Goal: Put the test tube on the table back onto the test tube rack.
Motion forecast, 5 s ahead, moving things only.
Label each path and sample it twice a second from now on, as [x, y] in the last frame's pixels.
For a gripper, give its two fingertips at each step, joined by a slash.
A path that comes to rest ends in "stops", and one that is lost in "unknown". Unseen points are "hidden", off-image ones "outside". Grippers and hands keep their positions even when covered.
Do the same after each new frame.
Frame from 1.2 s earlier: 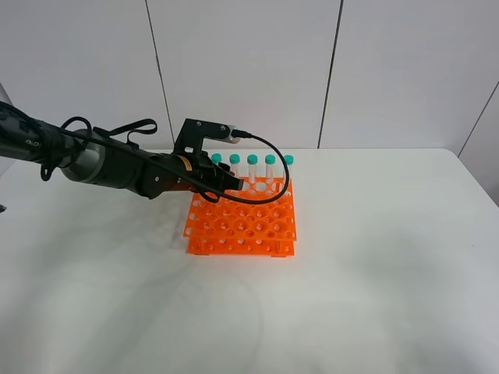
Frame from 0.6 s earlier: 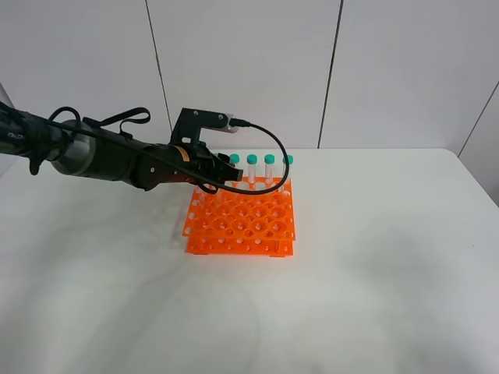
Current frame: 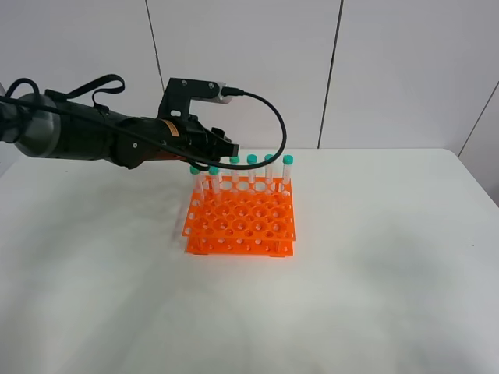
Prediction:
black robot gripper: [237, 151]/[227, 142] [199, 138]/[188, 137] [148, 141]/[139, 148] [130, 156]/[122, 154] [128, 157]/[122, 146] [114, 150]/[105, 138] [86, 138]/[69, 129] [39, 160]/[23, 155] outside outside outside

